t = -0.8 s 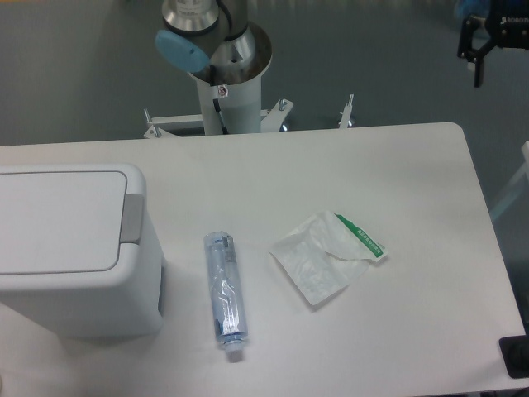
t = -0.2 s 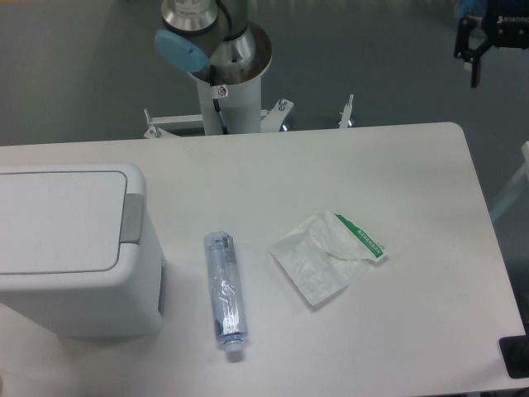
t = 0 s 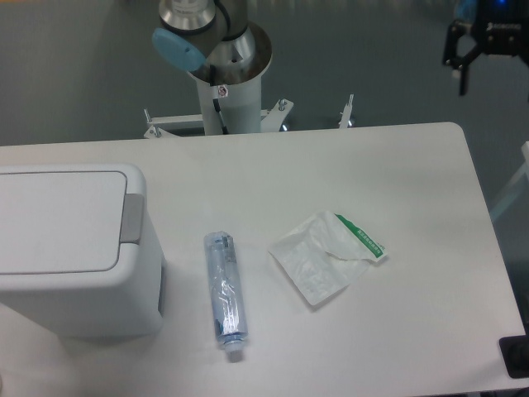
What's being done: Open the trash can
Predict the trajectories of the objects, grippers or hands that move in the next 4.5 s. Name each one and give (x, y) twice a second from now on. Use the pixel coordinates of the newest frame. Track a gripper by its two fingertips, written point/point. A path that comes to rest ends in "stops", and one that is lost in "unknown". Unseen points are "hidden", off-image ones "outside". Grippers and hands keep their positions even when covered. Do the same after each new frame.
white trash can lid: (58, 222) (58, 222) (58, 222) (58, 222) (58, 222) (58, 222) (58, 222) (58, 222) (27, 188) hidden
gripper: outside/(466, 94) (458, 128)/(391, 129) (367, 151)/(303, 153) (282, 188)/(218, 187) (217, 224)/(152, 217) (198, 234)/(134, 225) (199, 239)/(137, 230) stops

